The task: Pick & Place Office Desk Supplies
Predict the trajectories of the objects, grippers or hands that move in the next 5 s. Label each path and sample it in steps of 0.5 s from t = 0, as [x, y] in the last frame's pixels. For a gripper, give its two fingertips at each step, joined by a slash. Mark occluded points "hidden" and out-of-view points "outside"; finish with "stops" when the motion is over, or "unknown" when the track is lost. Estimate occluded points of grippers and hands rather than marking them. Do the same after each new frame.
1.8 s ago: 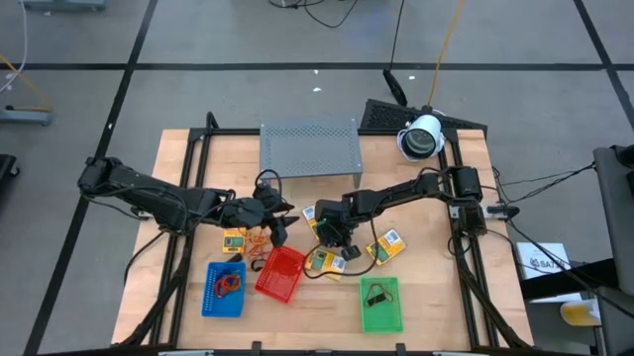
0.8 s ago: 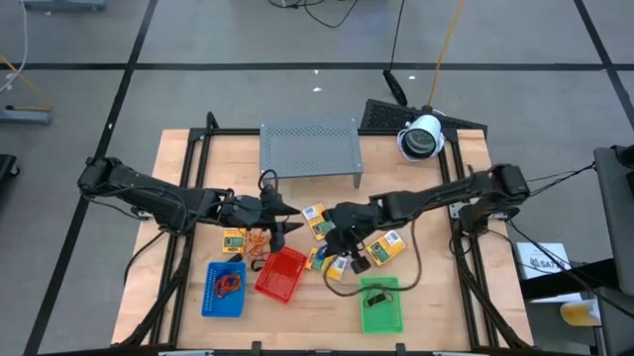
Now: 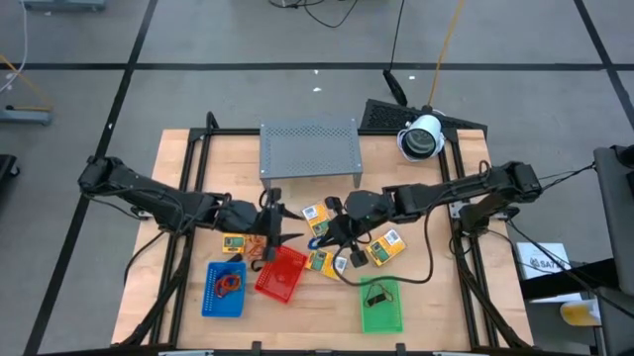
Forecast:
coiled blue cable: [315, 243] [309, 232] [305, 232] [304, 232] [304, 232] [304, 233] [304, 233] [288, 235] [252, 250] hidden hidden
robot's left gripper: [305, 221]/[304, 235] [304, 230]/[301, 245] [306, 227]/[304, 242] [305, 231]/[305, 233] [305, 229]/[305, 230] [305, 230]/[305, 231] [303, 232]/[303, 233] [292, 232]/[292, 233] [247, 254]/[246, 254] [222, 274]/[222, 275] [221, 278]/[223, 282]
robot's right gripper: [319, 245]/[318, 244] [313, 235]/[313, 235] [309, 233]/[309, 233] [308, 233]/[308, 233] [309, 235]/[308, 232] [311, 241]/[308, 232] [311, 244]/[307, 232] [317, 243]/[313, 229] [330, 226]/[329, 213] [331, 218]/[333, 206] [336, 214]/[337, 203]

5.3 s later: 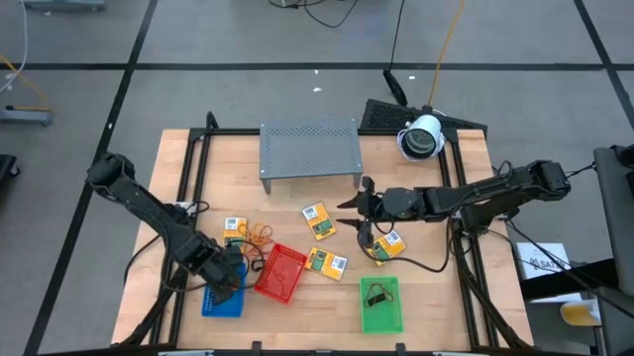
robot's left gripper: [221, 274]/[224, 284] [226, 271]/[228, 282] [251, 257]/[253, 268] [282, 229]/[283, 242] [295, 203]/[298, 216] [296, 200]/[300, 214] [296, 200]/[300, 214] [296, 200]/[300, 214] [297, 200]/[300, 214] [296, 200]/[299, 214] [277, 193]/[280, 207]
robot's right gripper: [336, 218]/[337, 207] [339, 220]/[340, 209] [340, 233]/[339, 223] [336, 240]/[333, 230] [333, 245]/[329, 235] [332, 237]/[329, 228] [329, 240]/[326, 231] [327, 234]/[325, 228] [326, 231]/[326, 231] [323, 234]/[323, 234] [319, 223]/[319, 223]

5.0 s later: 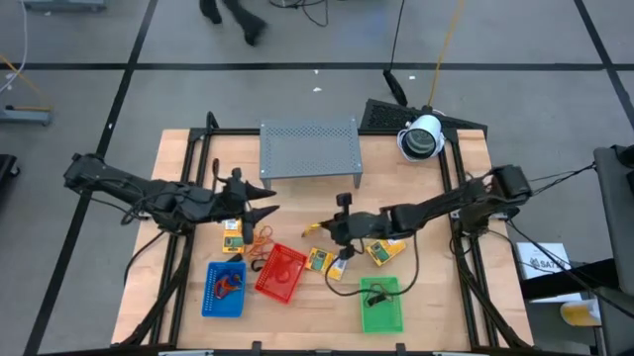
yellow crayon box: [314, 228] [301, 239] [287, 252] [273, 264] [276, 266] [286, 283] [286, 288] [284, 289] stops
robot's left gripper: [277, 193]/[280, 207] [274, 194]/[277, 208] [274, 201]/[276, 215] [272, 213]/[273, 227] stops
robot's right gripper: [319, 223]/[319, 223] [315, 232]/[315, 232] [295, 253]/[295, 253] [275, 267]/[275, 267] [279, 265]/[279, 265] [290, 284]/[290, 284] [287, 277]/[287, 277] [288, 288]/[288, 288] [287, 287]/[287, 287] [285, 288]/[285, 288] [283, 278]/[283, 278]

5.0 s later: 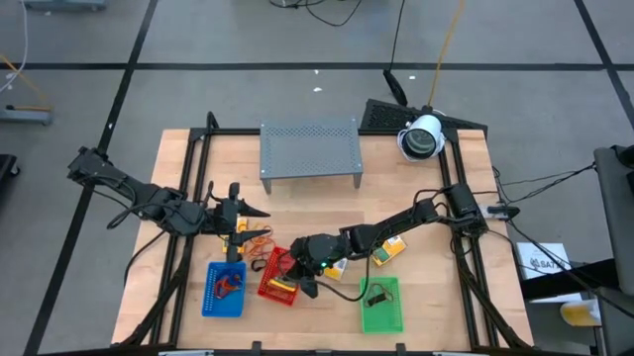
robot's left gripper: [272, 217]/[271, 232] [272, 217]/[271, 232] [272, 217]/[271, 232] [271, 217]/[271, 232] [271, 217]/[271, 232] [271, 217]/[271, 232] [271, 217]/[271, 232] [283, 218]/[283, 232] [291, 220]/[290, 234] [295, 230]/[293, 244] [298, 227]/[297, 242]
robot's right gripper: [283, 278]/[283, 278] [285, 274]/[285, 274] [286, 271]/[286, 271] [286, 274]/[286, 271] [285, 271]/[285, 266] [286, 268]/[286, 262] [312, 252]/[311, 246] [332, 211]/[333, 205] [354, 199]/[356, 194] [361, 230]/[360, 224] [373, 247]/[369, 242]

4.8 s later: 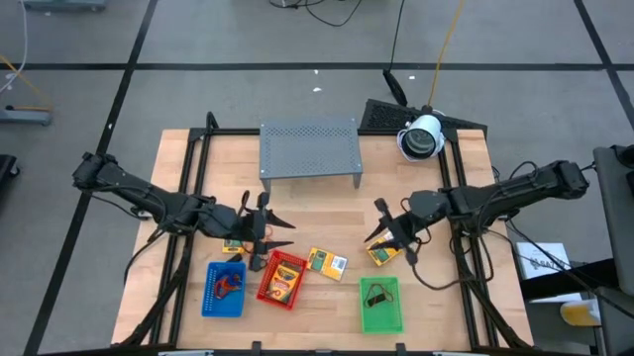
robot's left gripper: [296, 228]/[295, 243] [299, 226]/[297, 241] [298, 217]/[299, 231] [294, 211]/[295, 226] [291, 224]/[289, 240] [279, 213]/[279, 227] stops
robot's right gripper: [368, 247]/[364, 241] [379, 259]/[374, 254] [367, 260]/[363, 255] [353, 251]/[352, 244] [364, 256]/[364, 254] [353, 259]/[358, 251] [359, 251]/[366, 246] [368, 255]/[376, 251] stops

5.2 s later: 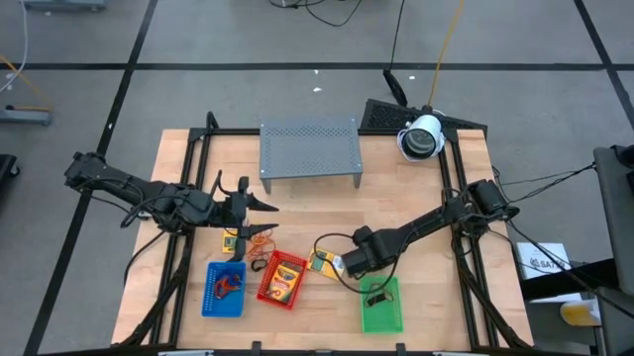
yellow crayon box: hidden hidden hidden hidden [383, 249] hidden [376, 245] hidden [318, 246] [292, 262] [283, 276]
robot's left gripper: [280, 210]/[280, 225] [280, 210]/[280, 225] [280, 210]/[280, 225] [280, 210]/[280, 225] [280, 210]/[280, 225] [281, 209]/[281, 224] [281, 209]/[281, 224] [276, 208]/[275, 223] [262, 215]/[259, 231] [252, 231]/[246, 247] [246, 242]/[238, 257]
robot's right gripper: [370, 259]/[378, 253] [372, 258]/[380, 252] [371, 259]/[378, 253] [373, 259]/[380, 253] [380, 255]/[382, 253] [376, 255]/[377, 255] [361, 256]/[361, 256] [347, 248]/[347, 248] [324, 243]/[324, 243] [302, 257]/[302, 257] [284, 289]/[284, 289]

